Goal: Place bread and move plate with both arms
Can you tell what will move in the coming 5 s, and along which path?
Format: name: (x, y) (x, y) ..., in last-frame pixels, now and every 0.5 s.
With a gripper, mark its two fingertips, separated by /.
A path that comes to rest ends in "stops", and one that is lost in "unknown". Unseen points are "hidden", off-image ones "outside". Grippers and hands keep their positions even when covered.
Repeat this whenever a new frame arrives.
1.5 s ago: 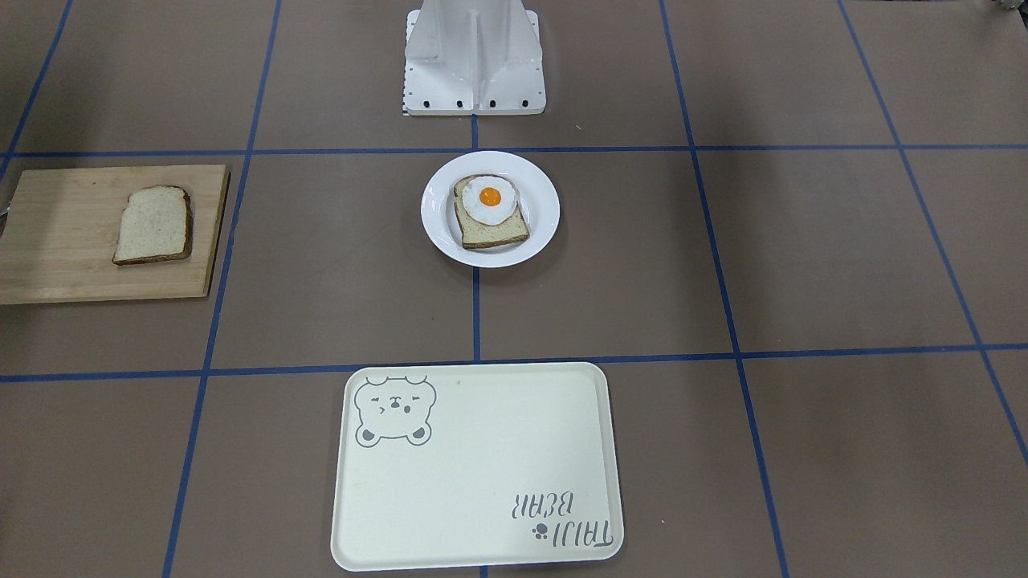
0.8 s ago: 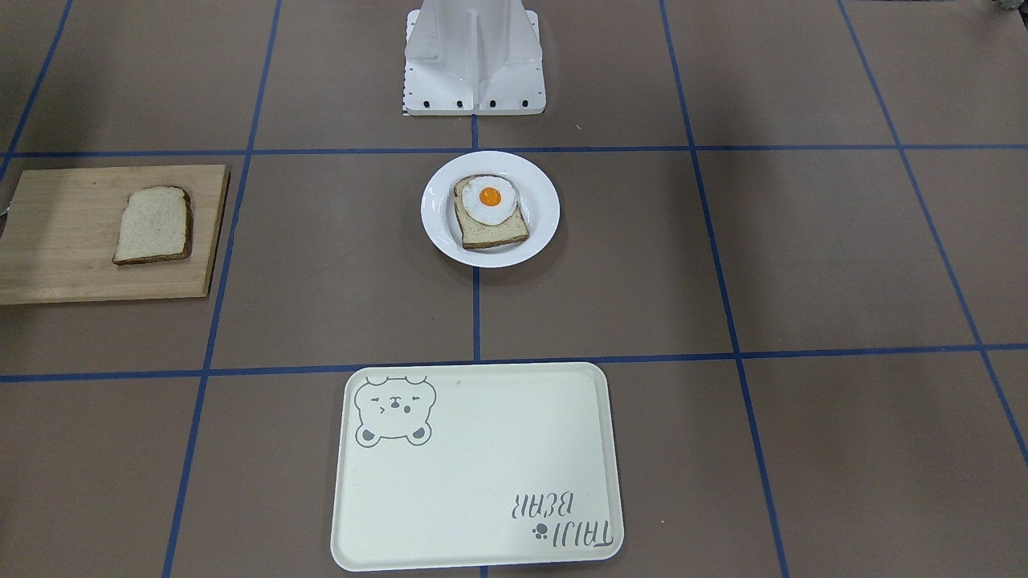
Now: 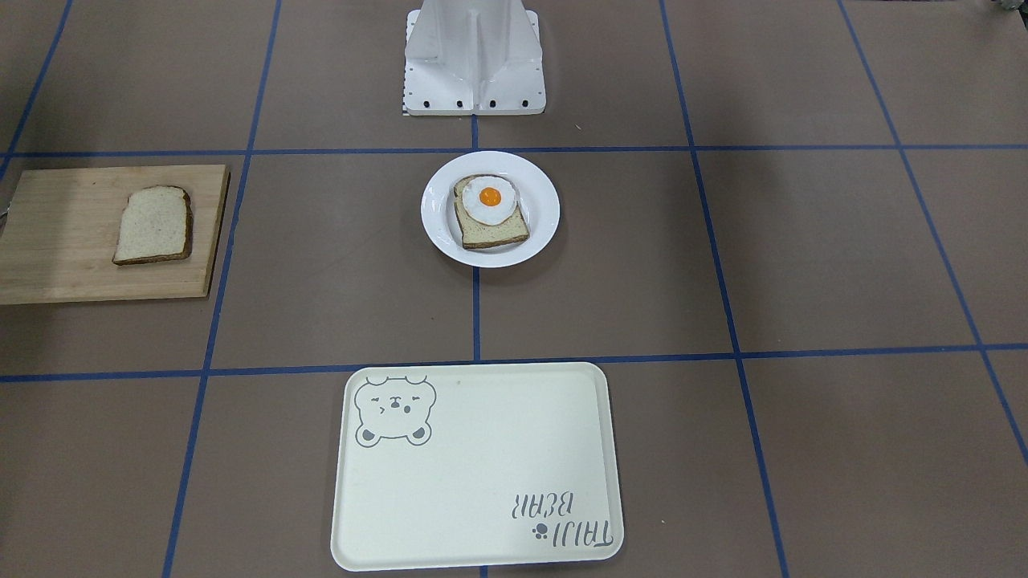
robot's right gripper: outside outside outside outside (46, 217)/outside (119, 216)/(69, 219) (140, 215)/(101, 217) (142, 207)/(111, 209) (153, 201)/(122, 203) stops

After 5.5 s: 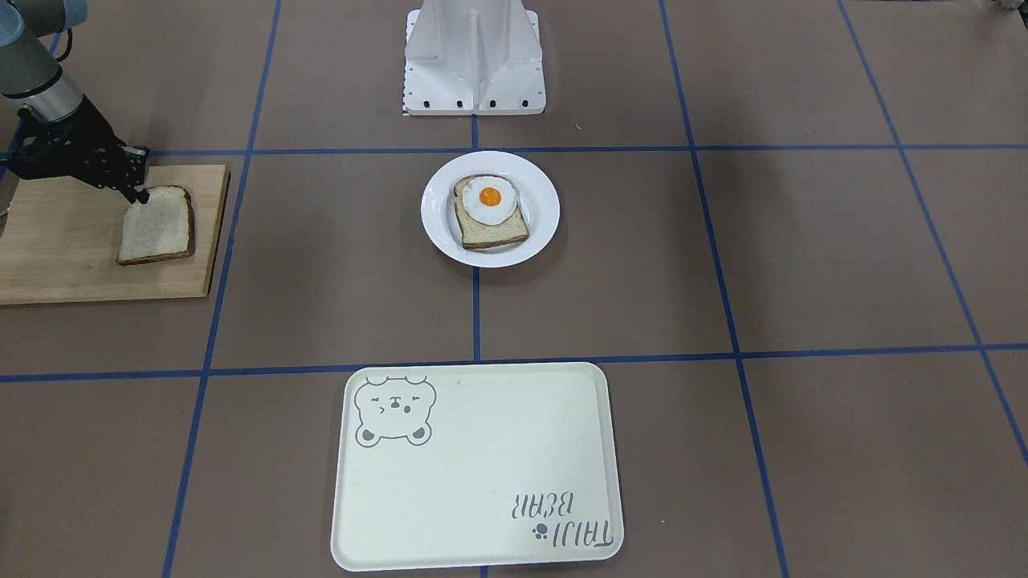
plain bread slice: (157, 225) (160, 223) (163, 220) (146, 210) (153, 214) (178, 226) (317, 215) (457, 203) (491, 201) stops
robot's right gripper: (148, 202)/(141, 203) (145, 202)/(141, 203) (137, 195)/(134, 195) (112, 174)/(111, 174) (97, 167)/(96, 168) (157, 194)/(156, 195) (304, 195)/(303, 196) (433, 169)/(432, 170) (475, 169)/(474, 170) (463, 177)/(462, 178) (447, 186)/(430, 200)

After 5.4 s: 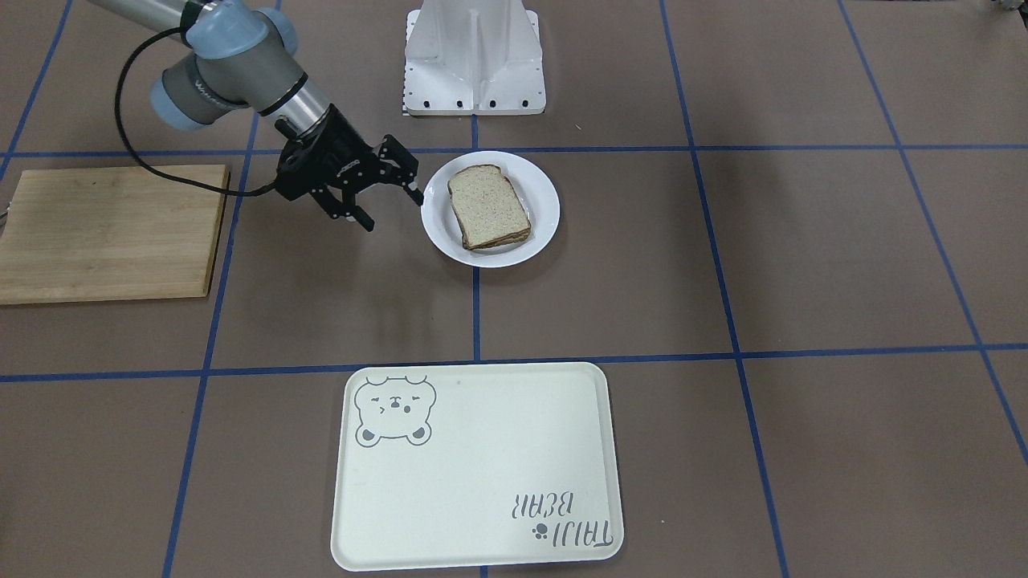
robot's left gripper: outside outside (929, 248)/(873, 216) (800, 234)/(756, 206) (708, 230)/(666, 205) (636, 211)/(597, 187) (586, 189)/(564, 173) (570, 189)/(556, 180) (543, 192)/(530, 183) (536, 188)/(528, 183) (533, 185)/(530, 183)
robot's right gripper: (421, 206)/(378, 228) (277, 281)/(215, 291) (70, 295)/outside outside outside stops

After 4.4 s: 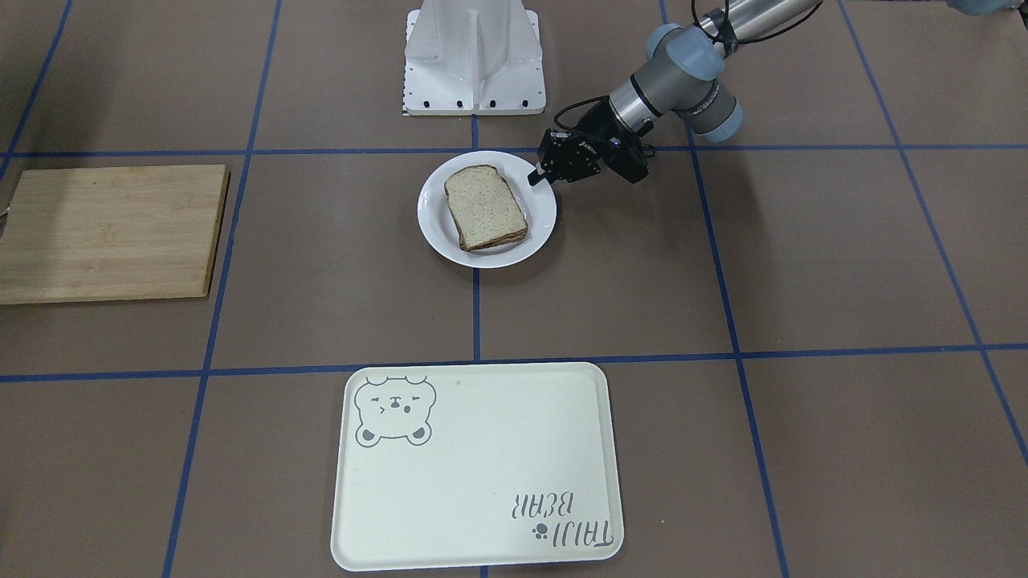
plain bread slice: (483, 206) (473, 197) (463, 189) (453, 180) (462, 257) (471, 338) (474, 408) (470, 467) (456, 473) stops
white round plate: (487, 209) (480, 205) (474, 201) (468, 198) (479, 270) (491, 345) (497, 411) (494, 465) (480, 471) stops
bread slice with egg topping: (487, 214) (480, 210) (473, 206) (466, 202) (478, 276) (491, 353) (496, 418) (492, 471) (480, 476) stops
fried egg: hidden hidden hidden (463, 183) hidden hidden hidden (475, 461) (464, 456) stops
robot's left gripper: (538, 189)/(527, 183) (533, 186)/(531, 184) (525, 177)/(523, 176) (508, 161)/(507, 161) (497, 177)/(496, 177) (516, 257)/(516, 257) (527, 359)/(527, 359) (509, 397)/(508, 398) (494, 397)/(493, 398) (487, 381)/(479, 391) (485, 345)/(466, 356)

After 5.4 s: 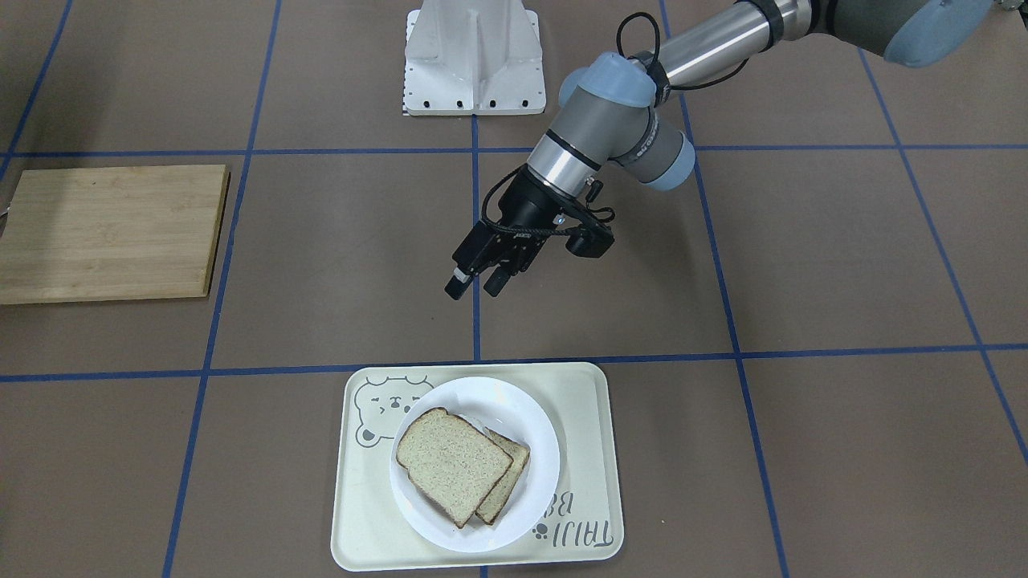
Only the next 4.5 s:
robot's left gripper: (489, 294)/(453, 295) (558, 253)/(498, 241) (685, 275)/(620, 258) (892, 293)/(814, 274) outside/(954, 256) outside/(1002, 217) outside/(1026, 186) outside stops

